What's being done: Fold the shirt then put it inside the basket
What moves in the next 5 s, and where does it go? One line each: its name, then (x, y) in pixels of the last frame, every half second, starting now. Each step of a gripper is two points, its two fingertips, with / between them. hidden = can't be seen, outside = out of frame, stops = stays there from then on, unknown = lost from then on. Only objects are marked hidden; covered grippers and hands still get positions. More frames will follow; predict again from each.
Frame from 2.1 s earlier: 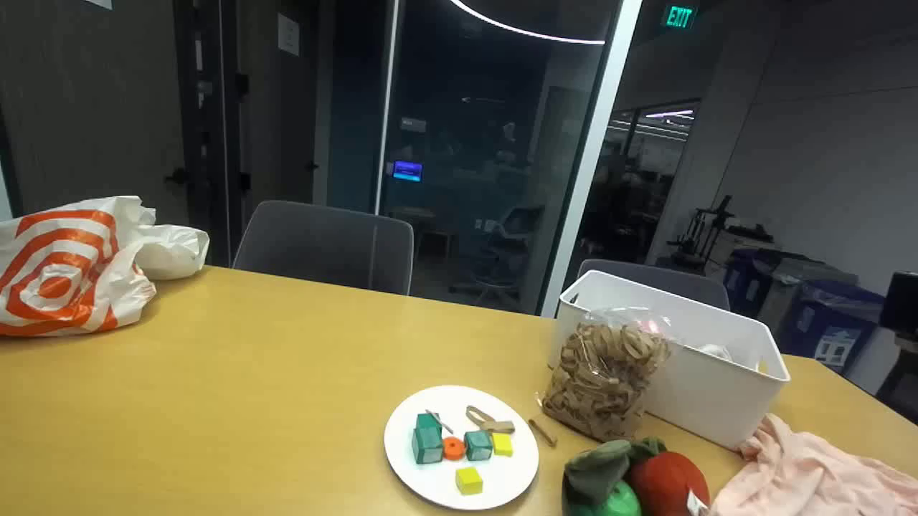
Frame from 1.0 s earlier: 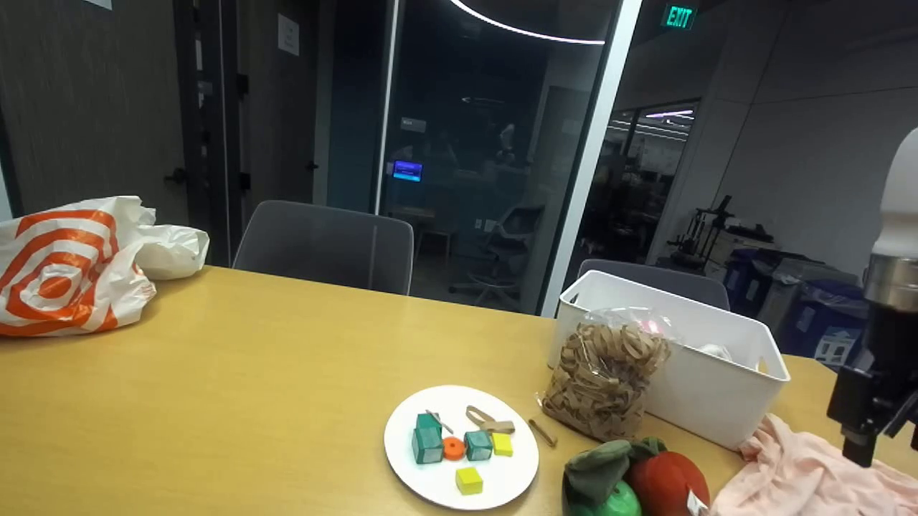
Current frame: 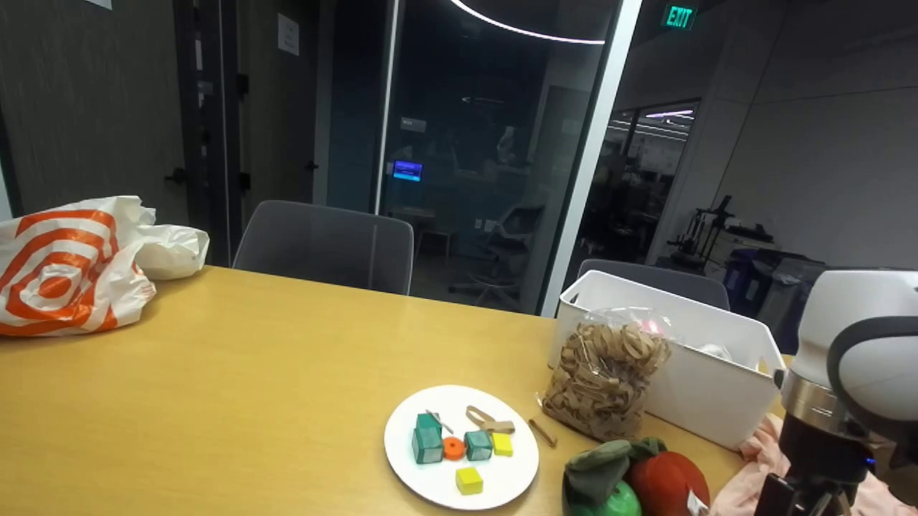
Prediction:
pink shirt: (821, 494) (821, 494) (821, 494) (824, 491) (846, 475) (856, 478) (862, 481) stops

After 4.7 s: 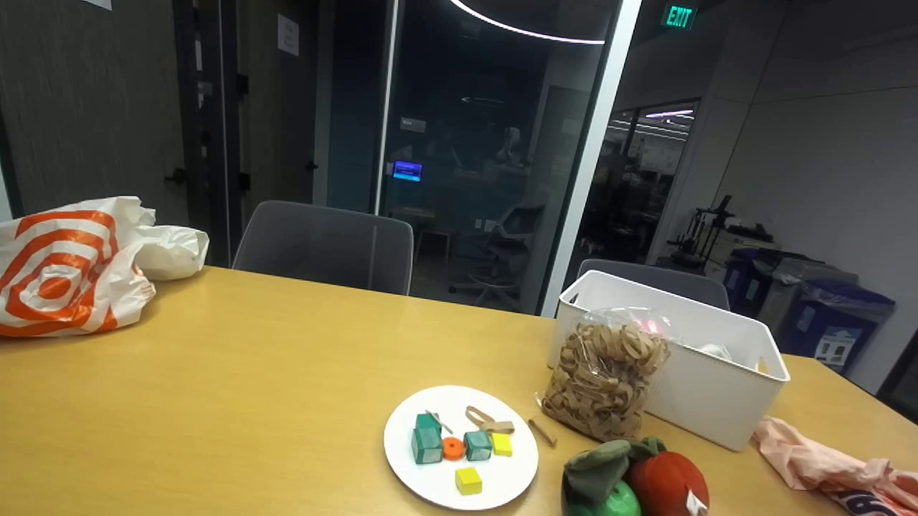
pink shirt: (862, 483) (862, 483) (870, 495) (868, 495) (863, 489) (841, 491) stops
gripper: outside outside outside outside outside (824, 487)/(820, 487) (823, 494)/(795, 491) (901, 475)/(839, 467) outside/(849, 482) outside/(797, 484) outside/(794, 498)

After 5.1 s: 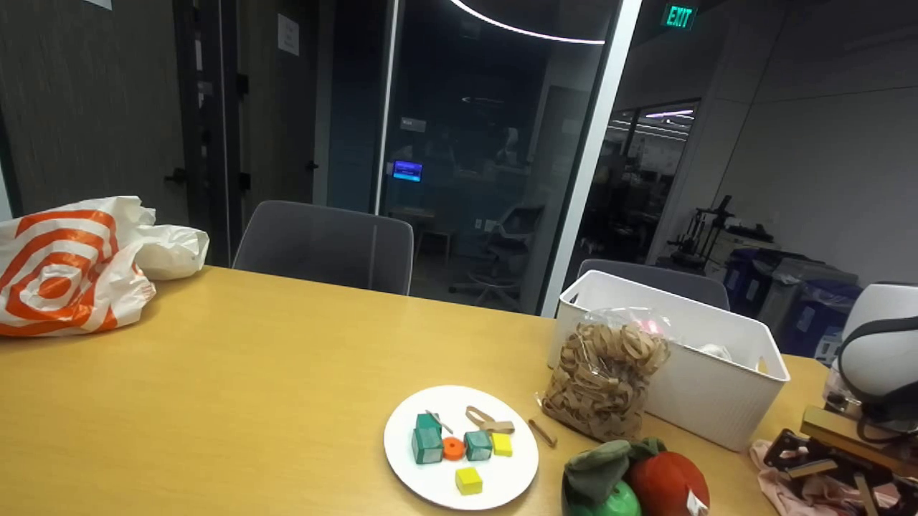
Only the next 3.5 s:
pink shirt: (835, 490) (837, 491) (853, 416) (872, 322) (780, 261) (716, 331) (676, 347) (674, 347)
gripper: outside/(795, 505) outside outside (904, 314)/(894, 312) (778, 252)/(770, 252) (718, 304)/(703, 305) (751, 297)/(700, 299) (898, 286)/(819, 284)

